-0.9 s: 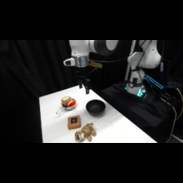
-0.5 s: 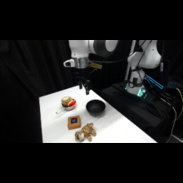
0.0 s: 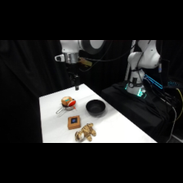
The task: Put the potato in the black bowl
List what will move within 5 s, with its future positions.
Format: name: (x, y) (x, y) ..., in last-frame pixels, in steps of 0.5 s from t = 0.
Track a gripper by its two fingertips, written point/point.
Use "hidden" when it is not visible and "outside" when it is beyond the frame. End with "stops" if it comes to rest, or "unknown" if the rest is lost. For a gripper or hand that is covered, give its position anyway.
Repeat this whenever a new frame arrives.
brown plush potato with red hat: (68, 102) (68, 102) (68, 102) (68, 102) (68, 102) (68, 102) (67, 100) (74, 95) (85, 91) (93, 95) (96, 101)
black robot gripper: (77, 90)/(73, 84) (67, 89)/(66, 84) (66, 95)/(65, 89) (66, 100)/(64, 95) (67, 103)/(65, 97) (67, 102)/(66, 99) (66, 98)/(65, 95) (74, 93)/(72, 91) (85, 89)/(82, 87) (94, 93)/(92, 91) (99, 100)/(94, 96)

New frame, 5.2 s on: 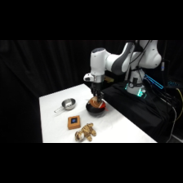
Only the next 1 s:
brown plush potato with red hat: (97, 103) (96, 105) (95, 107)
black robot gripper: (99, 102)/(94, 97) (98, 97)/(92, 92) (97, 92)/(89, 87)

